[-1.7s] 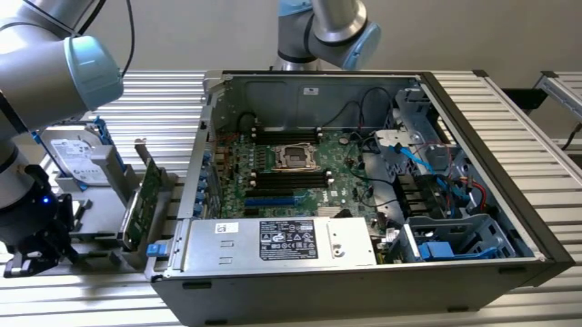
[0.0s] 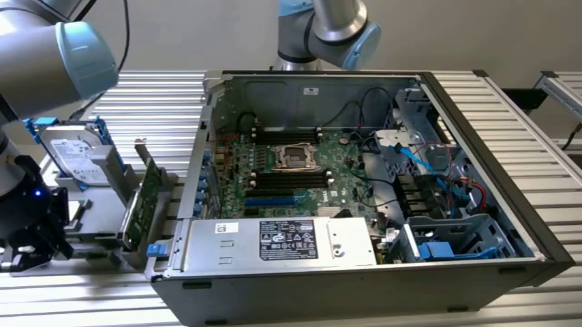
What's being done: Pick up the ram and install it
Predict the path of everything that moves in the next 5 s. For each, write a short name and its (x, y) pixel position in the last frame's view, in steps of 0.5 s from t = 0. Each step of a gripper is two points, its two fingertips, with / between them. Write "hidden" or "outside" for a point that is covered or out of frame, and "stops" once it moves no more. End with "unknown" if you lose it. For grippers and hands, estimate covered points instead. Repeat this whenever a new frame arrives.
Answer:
green RAM stick: (58, 255) (47, 247) (37, 240) (33, 232) (34, 222) (37, 211) (41, 200) (45, 189) (54, 180) (63, 171) (72, 163)
gripper: (64, 256)/(63, 258) (57, 250)/(56, 252) (49, 242)/(47, 245) (41, 234)/(40, 236) (41, 223)/(40, 226) (46, 213)/(44, 215) (49, 201)/(48, 203) (54, 190)/(53, 192) (62, 181)/(61, 183) (71, 172)/(70, 174) (80, 163)/(79, 165)

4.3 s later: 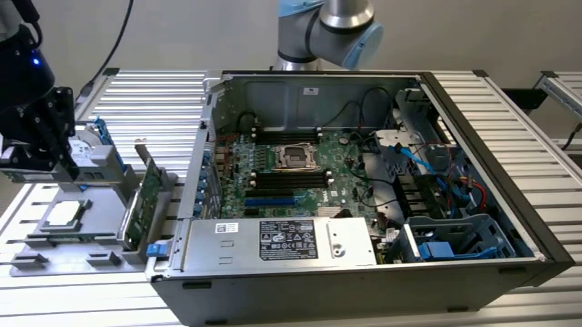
green RAM stick: (59, 174) (68, 166) (78, 158) (90, 149) (96, 140) (112, 135) (128, 132) (146, 129) (165, 126) (182, 123) (199, 119)
gripper: (68, 175)/(66, 178) (77, 167)/(75, 169) (86, 158)/(84, 160) (95, 149)/(94, 151) (104, 140)/(103, 143) (117, 135)/(116, 137) (135, 132)/(134, 134) (154, 129)/(153, 131) (171, 126)/(171, 128) (188, 122)/(187, 124) (204, 119)/(203, 120)

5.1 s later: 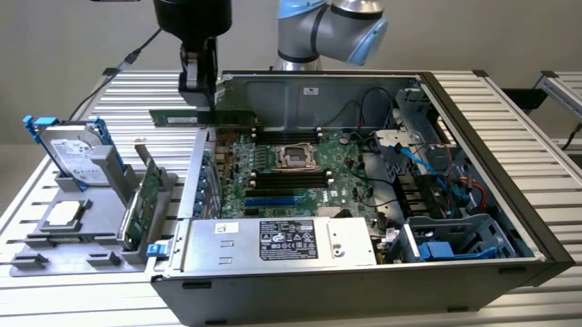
green RAM stick: (202, 118) (217, 115) (232, 111) (248, 108) (264, 107) (280, 106) (293, 106) (296, 107) (296, 109) stops
gripper: (207, 118)/(207, 120) (222, 114)/(222, 116) (237, 111)/(237, 113) (253, 108)/(253, 110) (269, 106)/(269, 108) (285, 105)/(285, 107) (298, 104)/(298, 106) (300, 107)/(301, 108) (300, 110)/(300, 112) stops

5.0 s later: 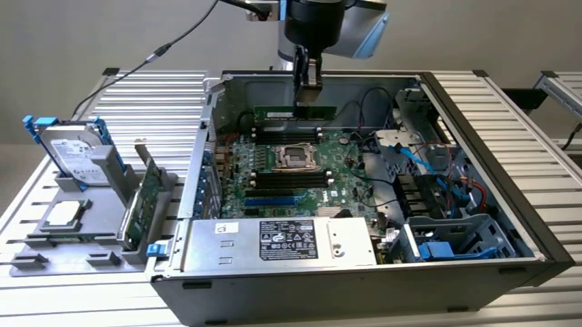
green RAM stick: (295, 114) (295, 114) (295, 114) (295, 119) (295, 125) (295, 131) (294, 136) (294, 141) (294, 144) (294, 148) (294, 153)
gripper: (299, 113)/(299, 114) (299, 113)/(299, 114) (299, 113)/(299, 114) (299, 113)/(299, 114) (299, 125)/(299, 126) (299, 131)/(299, 133) (298, 136)/(299, 137) (298, 140)/(298, 142) (298, 144)/(298, 146) (298, 148)/(298, 150) (298, 153)/(298, 154)

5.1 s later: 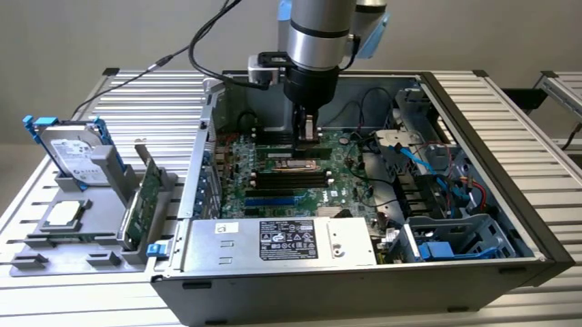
green RAM stick: (294, 153) (293, 158) (293, 162) (293, 165) (293, 169) (293, 172) stops
gripper: (297, 154)/(298, 155) (297, 158)/(298, 160) (297, 162)/(297, 164) (297, 166)/(297, 168) (297, 170)/(297, 171) stops

